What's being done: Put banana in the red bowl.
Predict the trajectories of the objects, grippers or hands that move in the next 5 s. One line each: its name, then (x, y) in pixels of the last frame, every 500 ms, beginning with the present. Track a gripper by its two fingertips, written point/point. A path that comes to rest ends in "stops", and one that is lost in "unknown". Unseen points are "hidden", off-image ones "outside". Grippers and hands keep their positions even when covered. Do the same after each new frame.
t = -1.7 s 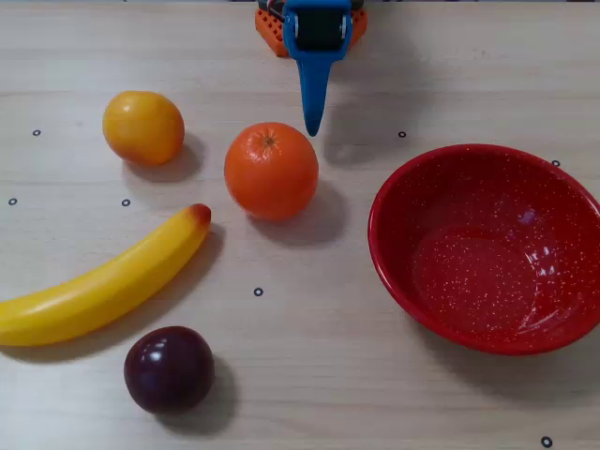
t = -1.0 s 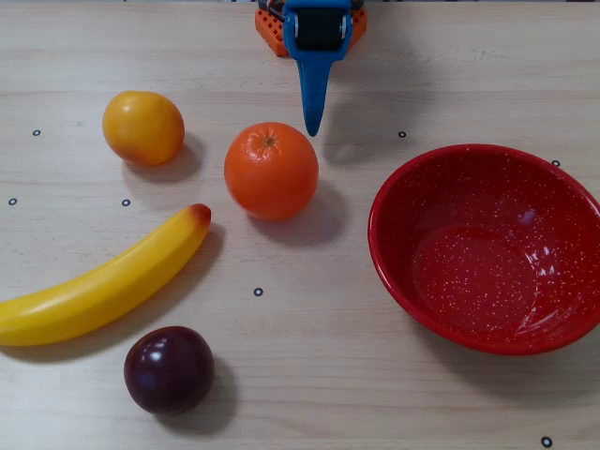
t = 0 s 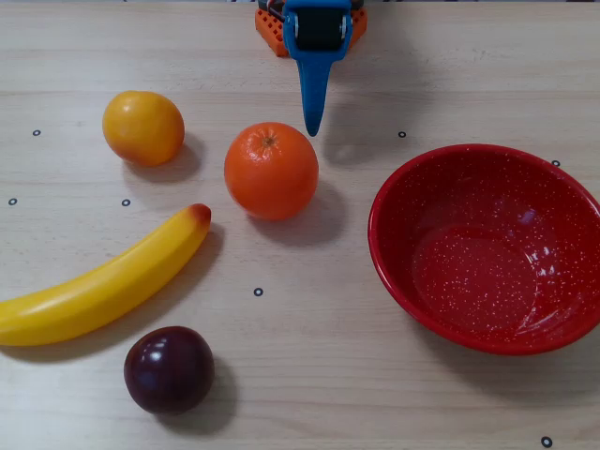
blue robot gripper: (312, 131)/(312, 133) (312, 131)/(312, 133) (312, 131)/(312, 133) (313, 120)/(313, 121) (313, 108)/(315, 109) (313, 66)/(315, 67) (297, 37)/(299, 38) (240, 42)/(241, 43) (146, 79)/(147, 81) (95, 151)/(95, 156) (97, 212)/(100, 226)

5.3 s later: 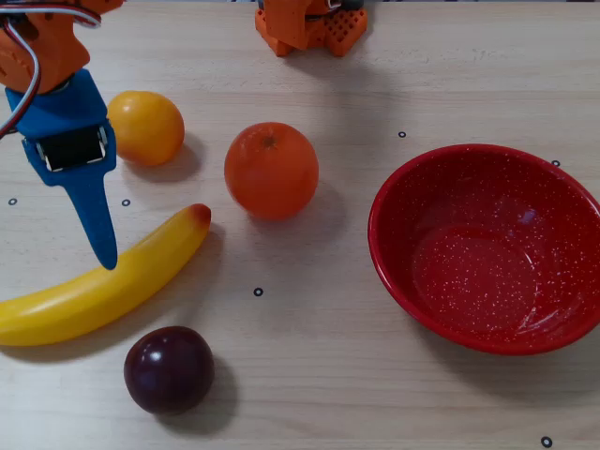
yellow banana: (99, 295) (99, 295) (99, 295) (99, 295) (99, 295) (99, 295) (99, 295) (95, 291) (88, 294) (90, 287) (92, 279)
blue robot gripper: (104, 247)/(110, 267) (103, 247)/(123, 286) (100, 254)/(133, 301) (104, 268)/(144, 320) (103, 277)/(147, 332) (96, 281)/(140, 334) (89, 284)/(133, 337) (94, 278)/(129, 321) (93, 277)/(127, 315) (97, 270)/(130, 309) (101, 264)/(133, 303)

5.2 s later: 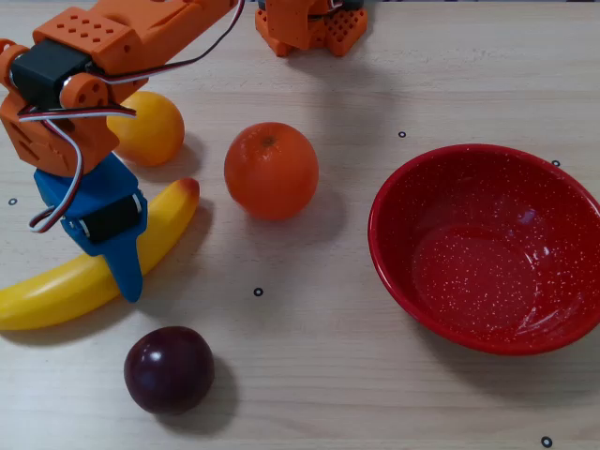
yellow banana: (93, 276) (91, 246) (93, 195) (107, 114) (144, 76) (267, 102) (386, 135) (464, 170) (484, 204) (494, 221) (493, 220)
blue robot gripper: (102, 262)/(134, 300) (102, 236)/(135, 271) (105, 187)/(140, 223) (127, 109)/(163, 145) (173, 72)/(218, 106) (290, 83)/(355, 109) (385, 115)/(460, 131) (445, 151)/(521, 160) (460, 183)/(533, 189) (466, 202)/(540, 202) (467, 207)/(545, 202)

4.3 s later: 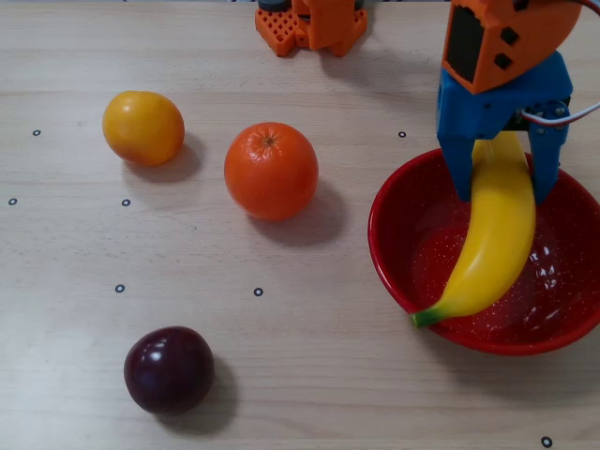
yellow banana: (494, 221) (493, 220) (492, 220) (500, 218) stops
blue robot gripper: (466, 200)/(538, 202) (466, 205)/(543, 202) (467, 211)/(548, 202) (468, 221)/(556, 209) (478, 229)/(493, 226) (434, 193)/(448, 191) (332, 116)/(340, 116) (294, 90)/(299, 91) (298, 98)/(301, 99) (302, 106)/(304, 107) (305, 113)/(306, 114)

